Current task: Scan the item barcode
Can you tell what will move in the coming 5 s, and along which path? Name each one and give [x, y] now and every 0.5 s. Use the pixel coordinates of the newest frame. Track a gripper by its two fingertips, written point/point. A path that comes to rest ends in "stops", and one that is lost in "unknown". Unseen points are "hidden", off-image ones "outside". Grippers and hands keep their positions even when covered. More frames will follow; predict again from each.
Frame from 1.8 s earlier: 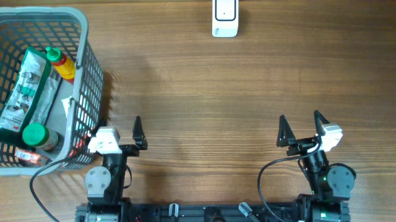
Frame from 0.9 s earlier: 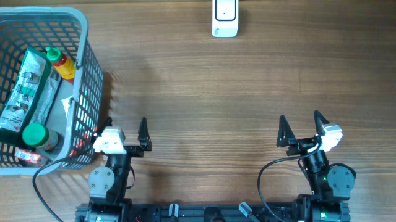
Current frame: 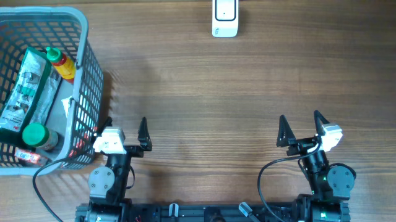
robot's left gripper: [111, 117]/[144, 118] [111, 117]/[144, 118] [111, 117]/[144, 118] [113, 116]/[145, 118] [102, 109]/[140, 115] [70, 99]/[119, 108] outside/[56, 26] outside/[20, 35] [20, 61]/[54, 50] [43, 59]/[64, 54] [14, 37]/[38, 32]

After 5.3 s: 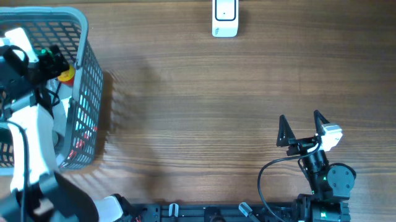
red sauce bottle with green cap: [61, 68] [62, 64] [50, 52] [81, 55] [147, 68] [212, 81] hidden [221, 86] stops
robot's left gripper: [24, 58]/[58, 48] [53, 64]/[68, 59] [46, 57]/[59, 53] outside/[19, 34] [116, 34]/[132, 36] [204, 74]/[216, 78] [214, 79]/[228, 82] [199, 62]/[235, 66] outside/[22, 31] [14, 108]/[35, 79] [20, 149]/[29, 116]

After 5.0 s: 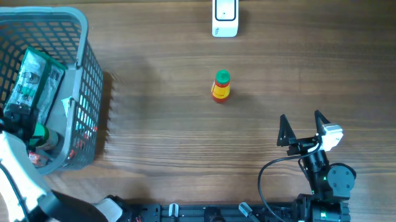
jar with green lid: [40, 137] [40, 137] [41, 137] [39, 132] [23, 98] [53, 62] [151, 67] [183, 84] [193, 92] [197, 94] [196, 96]
large green and white pouch: [28, 97] [30, 97] [30, 97] [35, 99] [42, 109] stops
robot's left gripper: [20, 149]/[29, 116] [29, 149]/[39, 118] [34, 146]/[42, 121] [34, 143]/[40, 122] [9, 111]/[14, 88] [39, 57]/[43, 43] [144, 65]/[160, 56] [176, 88]/[195, 86] [182, 88]/[201, 88] [186, 89]/[206, 90] [184, 88]/[211, 89]

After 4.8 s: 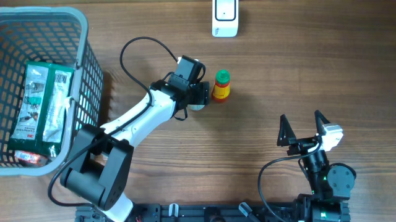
small teal packet: [60, 107] [60, 107] [60, 107] [60, 107] [60, 107] hidden hidden hidden [39, 65] [98, 65] [140, 80]
large green and white pouch: [42, 109] [42, 109] [42, 109] [42, 109] [42, 109] [42, 109] [42, 109] [45, 110] [50, 110] stops
robot's left gripper: [185, 90]/[207, 91] [181, 80]/[210, 82] [169, 76]/[201, 78] [51, 49]/[88, 18] outside [47, 114]/[63, 87] [73, 117]/[82, 102] [80, 112]/[81, 112] [42, 77]/[43, 77] [87, 55]/[88, 55] [148, 82]/[149, 82]

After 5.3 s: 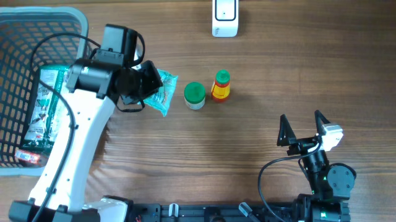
small teal packet: [160, 92] [159, 91] [165, 94] [170, 97] [174, 99] stops
grey plastic basket: [46, 91] [46, 91] [46, 91] [46, 91] [46, 91] [46, 91] [46, 91] [46, 92] [46, 97] [45, 101] [45, 101]
robot's left gripper: [157, 85]/[157, 85] [156, 85]/[156, 85] [166, 86]/[166, 86] [172, 93]/[174, 91] [162, 102]/[179, 90] [113, 51]/[147, 36] outside/[15, 66] [8, 151]/[23, 118] [27, 175]/[35, 144] [35, 162]/[36, 157] [22, 153]/[23, 153]

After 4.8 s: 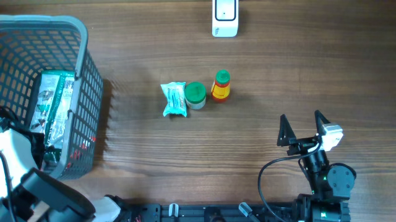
small red and white pack: hidden [9, 106] [97, 58] [212, 83] [231, 105] hidden hidden [223, 114] stops
robot's left gripper: [35, 161]/[35, 160] [15, 107]/[15, 106] [94, 60]/[94, 60] [202, 90]/[202, 90] [231, 113]/[232, 113] [211, 115]/[233, 121] [197, 110]/[228, 121] [48, 68]/[84, 32] outside [8, 95]/[36, 71] [36, 100]/[70, 100]

